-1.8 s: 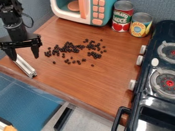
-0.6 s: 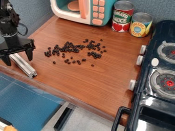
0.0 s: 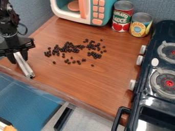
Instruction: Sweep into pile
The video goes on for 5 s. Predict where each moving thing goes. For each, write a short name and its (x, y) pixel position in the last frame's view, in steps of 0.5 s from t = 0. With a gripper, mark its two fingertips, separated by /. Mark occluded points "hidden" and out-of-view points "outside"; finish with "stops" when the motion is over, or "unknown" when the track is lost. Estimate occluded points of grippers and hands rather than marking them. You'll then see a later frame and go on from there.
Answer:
silver aluminum bar: (22, 62) (24, 60) (34, 57) (50, 56) (62, 56) (75, 55) (84, 54) (73, 47) (63, 40) (56, 41) (49, 43)
black beans: (76, 51) (76, 51) (76, 51) (78, 51) (81, 51) (87, 51) (93, 51) (94, 51) stops
black robot gripper: (14, 63)/(26, 60) (17, 61)/(28, 59) (27, 58)/(37, 56) (43, 57)/(54, 55) (55, 55)/(66, 53) (68, 54)/(79, 52) (78, 53)/(88, 52) (68, 47)/(78, 46) (58, 40)/(69, 40) (52, 40)/(62, 41) (46, 40)/(55, 42)

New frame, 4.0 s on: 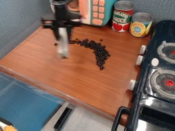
silver aluminum bar: (63, 40) (56, 41) (49, 43) (43, 44) (51, 45) (63, 46) (76, 47) (84, 51) (88, 53) (78, 43) (72, 39)
black beans: (95, 51) (95, 51) (95, 51) (95, 51) (95, 51) (96, 51) (98, 52) (100, 53) (103, 54) stops
black robot gripper: (58, 40)/(69, 40) (52, 40)/(62, 41) (46, 40)/(55, 42) (40, 40)/(48, 43) (49, 41)/(57, 44) (62, 42)/(70, 45) (74, 44)/(82, 48) (83, 46)/(91, 51) (87, 48)/(95, 53) (76, 39)/(84, 43) (69, 35)/(77, 39)

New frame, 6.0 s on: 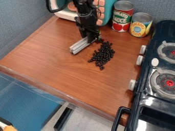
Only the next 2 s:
silver aluminum bar: (85, 43) (82, 39) (78, 34) (44, 36) (32, 48)
black robot gripper: (84, 39)/(90, 43) (81, 34)/(87, 38) (78, 29)/(84, 34) (41, 30)/(49, 33) (29, 43)/(36, 46)

